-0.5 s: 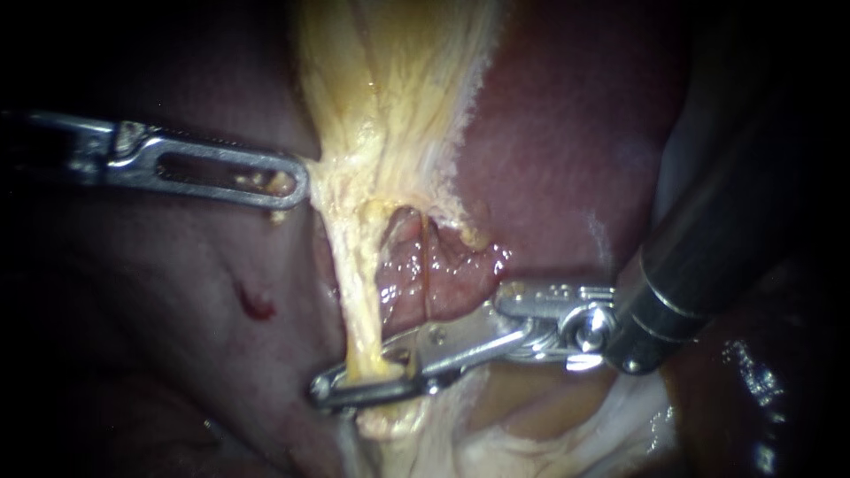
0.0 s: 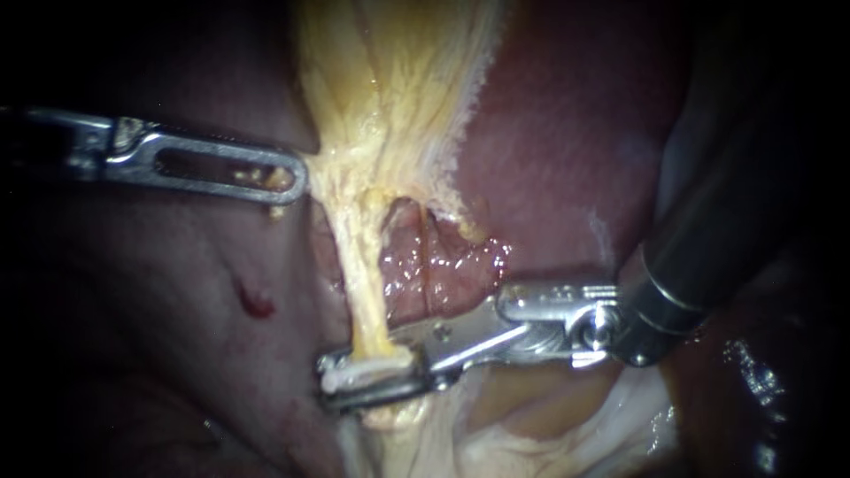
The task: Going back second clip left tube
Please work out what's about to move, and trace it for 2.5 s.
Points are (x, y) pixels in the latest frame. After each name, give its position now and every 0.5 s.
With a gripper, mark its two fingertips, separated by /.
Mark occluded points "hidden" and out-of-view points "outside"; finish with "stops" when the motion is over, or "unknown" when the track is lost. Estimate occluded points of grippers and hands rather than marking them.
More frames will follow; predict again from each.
white plastic clip: (365, 370) (365, 320) (364, 324) (364, 324) (376, 332) (390, 331)
white plastic clip: hidden (369, 341) (371, 345) (371, 345) (380, 351) (393, 352)
pale yellow duct: (367, 307) (372, 289) (372, 292) (372, 292) (385, 300) (406, 301)
left gripper: (307, 177)/(303, 183) (307, 171)/(303, 178) (307, 173)/(303, 179) (308, 173)/(304, 179) (337, 194)/(333, 200) (404, 216)/(398, 223)
right gripper: (321, 361)/(325, 402) (337, 292)/(341, 368) (380, 279)/(377, 355) (485, 238)/(494, 323) (513, 234)/(519, 319) (515, 235)/(523, 321)

